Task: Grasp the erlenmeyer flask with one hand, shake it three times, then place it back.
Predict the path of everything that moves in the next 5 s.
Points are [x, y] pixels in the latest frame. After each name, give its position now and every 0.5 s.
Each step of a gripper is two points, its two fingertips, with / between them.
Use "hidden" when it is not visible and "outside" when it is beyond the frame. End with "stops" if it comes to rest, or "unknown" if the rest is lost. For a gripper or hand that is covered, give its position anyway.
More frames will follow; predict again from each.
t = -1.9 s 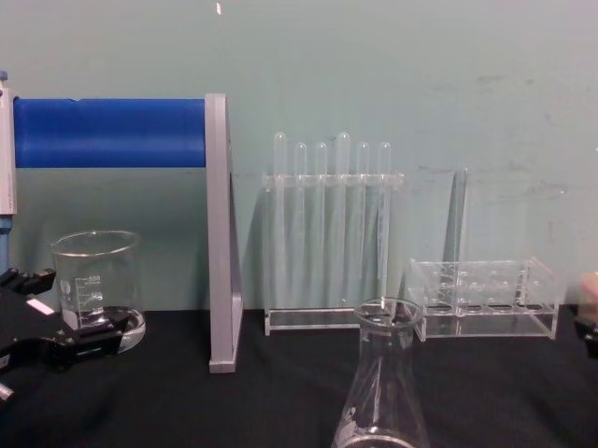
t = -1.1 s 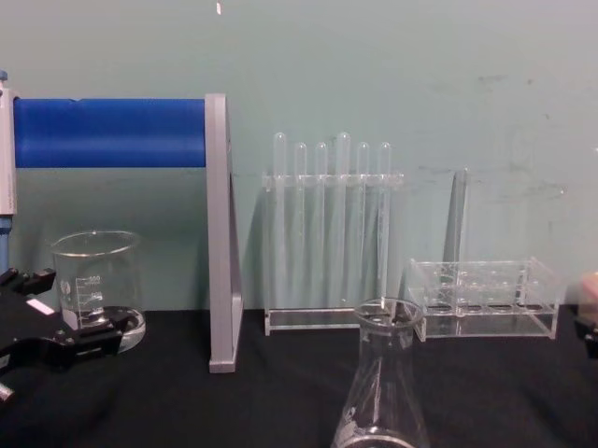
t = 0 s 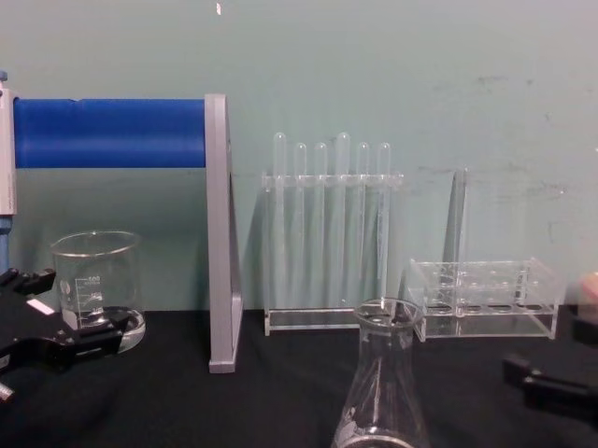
glass erlenmeyer flask: [382, 404] [382, 404] [382, 404] [382, 404] [382, 404] [382, 404] [382, 404] [391, 397] [440, 329] [454, 288] [454, 290]
robot's right gripper: [511, 362]/[579, 322] [440, 371]/[503, 328] [383, 360]/[444, 317] [349, 351]/[410, 311] [335, 351]/[396, 312] [335, 350]/[397, 311] [347, 341]/[384, 317] [358, 332]/[386, 315] [407, 253]/[437, 238] [425, 209]/[456, 197] [425, 210]/[457, 198]

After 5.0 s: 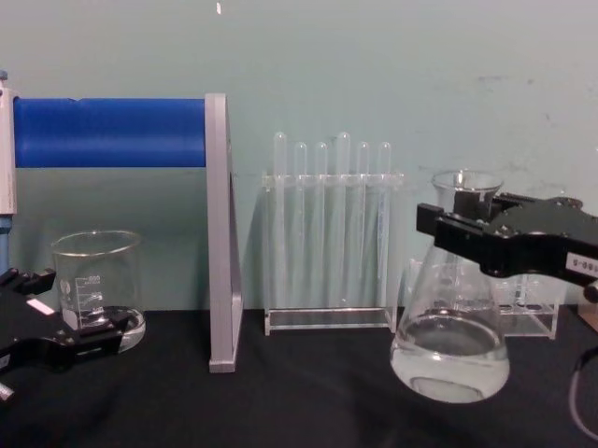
glass erlenmeyer flask: [454, 290] [451, 293] [447, 297] [438, 302] [409, 313] [365, 327] [321, 341] [430, 302] [542, 273] [501, 282] [387, 310]
robot's right gripper: [425, 210]/[457, 198] [423, 213]/[455, 201] [420, 216]/[451, 204] [417, 218]/[448, 206] [360, 237]/[393, 223] [239, 270]/[276, 250] [234, 276]/[272, 255] [398, 219]/[430, 207] [522, 196]/[556, 187] [492, 206]/[525, 197] [364, 223]/[397, 211]

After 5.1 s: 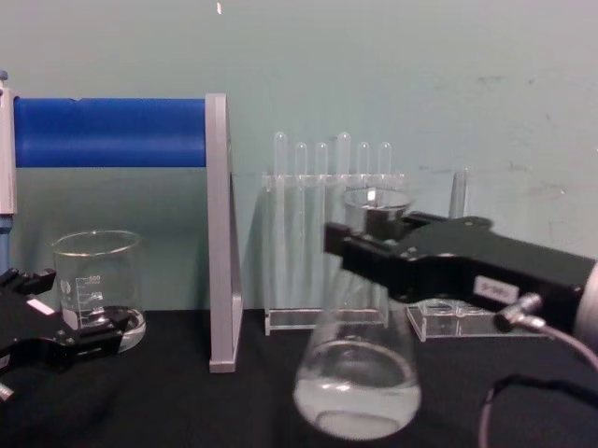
glass erlenmeyer flask: [362, 316] [310, 339] [346, 329] [404, 308] [462, 287] [458, 288] [362, 321] [347, 326] [443, 293] [541, 273] [549, 277]
robot's right gripper: [331, 230]/[365, 217] [244, 261]/[282, 243] [325, 238]/[358, 224] [464, 202]/[497, 193] [531, 193]/[565, 185] [424, 203]/[456, 194] [318, 232]/[352, 218] [288, 246]/[323, 229] [417, 212]/[449, 201] [525, 197]/[559, 189] [538, 198]/[571, 191]

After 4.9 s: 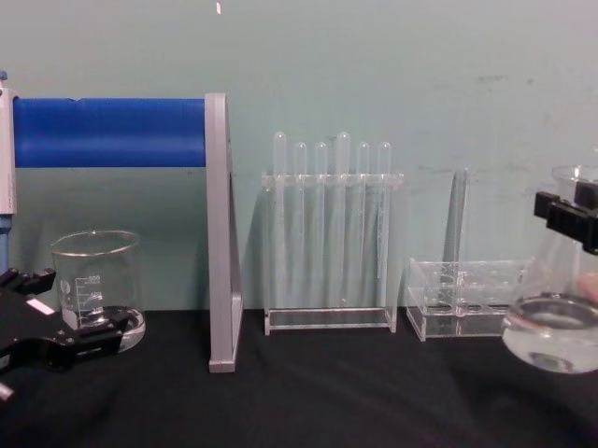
glass erlenmeyer flask: [566, 273] [479, 295] [431, 314] [422, 340] [415, 375] [410, 393] [411, 400] stops
robot's right gripper: [545, 198]/[579, 191] [459, 212]/[491, 202] [396, 230]/[428, 219] [394, 256]/[425, 244] [386, 296]/[417, 283] [379, 321]/[409, 307] [379, 331]/[409, 316] [379, 332]/[410, 317] [366, 337]/[422, 311] [362, 344]/[429, 311] [429, 393]/[492, 350]

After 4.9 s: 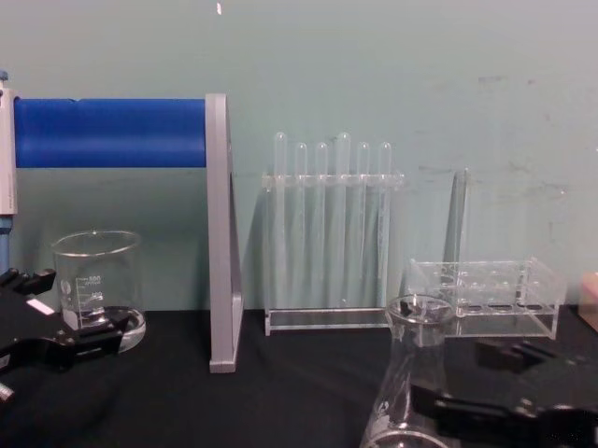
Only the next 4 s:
robot's right gripper: [409, 385]/[473, 344] [529, 377]/[595, 338] [545, 307]/outside [530, 335]/outside stops

